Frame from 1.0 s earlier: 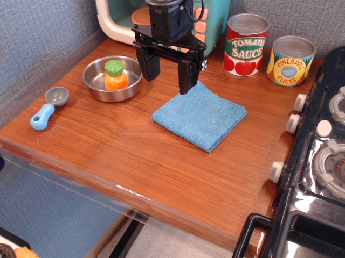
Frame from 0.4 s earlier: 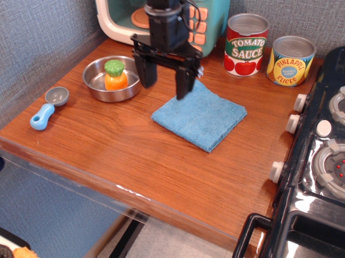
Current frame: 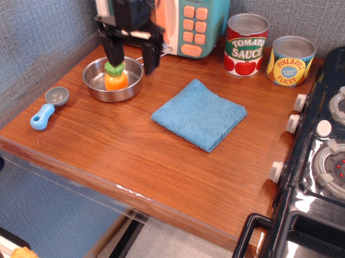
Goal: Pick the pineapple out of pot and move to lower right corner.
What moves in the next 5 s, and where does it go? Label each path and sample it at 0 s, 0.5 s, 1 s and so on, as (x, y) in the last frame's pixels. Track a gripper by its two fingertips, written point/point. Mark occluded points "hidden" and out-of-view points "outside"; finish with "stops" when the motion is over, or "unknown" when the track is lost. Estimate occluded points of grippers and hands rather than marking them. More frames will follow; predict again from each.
orange toy pineapple with green top: (115, 76) (117, 76) (119, 76) (121, 73) (120, 56) (187, 86) (251, 156) (229, 177) (219, 190) (216, 205) (216, 205)
black robot gripper: (116, 66)/(149, 74) (98, 58)/(132, 66) (106, 69)/(137, 76) (109, 68)/(132, 75) (107, 47)/(132, 55) (178, 77)/(198, 89) (244, 142)/(265, 163) (221, 164)/(242, 188) (211, 177)/(231, 202) (201, 177)/(232, 211) (189, 155)/(228, 186)

